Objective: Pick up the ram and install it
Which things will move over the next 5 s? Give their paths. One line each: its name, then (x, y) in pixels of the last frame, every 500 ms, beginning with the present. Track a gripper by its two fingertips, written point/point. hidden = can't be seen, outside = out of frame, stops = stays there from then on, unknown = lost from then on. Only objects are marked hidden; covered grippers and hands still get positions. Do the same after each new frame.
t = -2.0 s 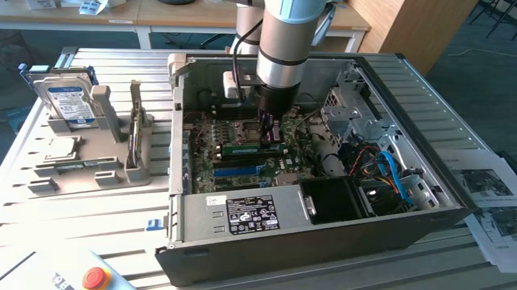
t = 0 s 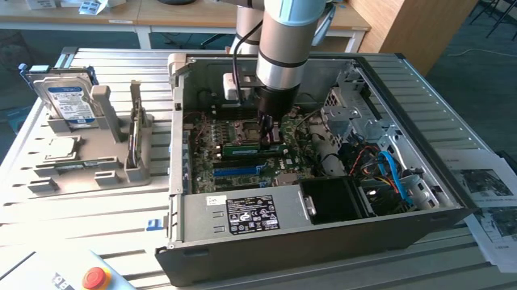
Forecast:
gripper: (264, 147)/(264, 147) (264, 147)/(264, 147) (264, 147)/(264, 147) (263, 144)/(264, 150) (263, 144)/(264, 150) (263, 144)/(264, 149) (264, 140)/(265, 146) (265, 136)/(266, 141) (266, 131)/(267, 137) (267, 126)/(268, 131) (268, 121)/(269, 126)

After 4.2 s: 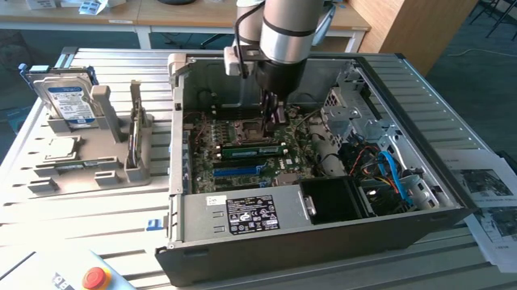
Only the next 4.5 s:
gripper: (266, 129)/(267, 135) (267, 124)/(268, 129) (268, 119)/(269, 124) (269, 113)/(271, 119) (270, 110)/(271, 116) stops

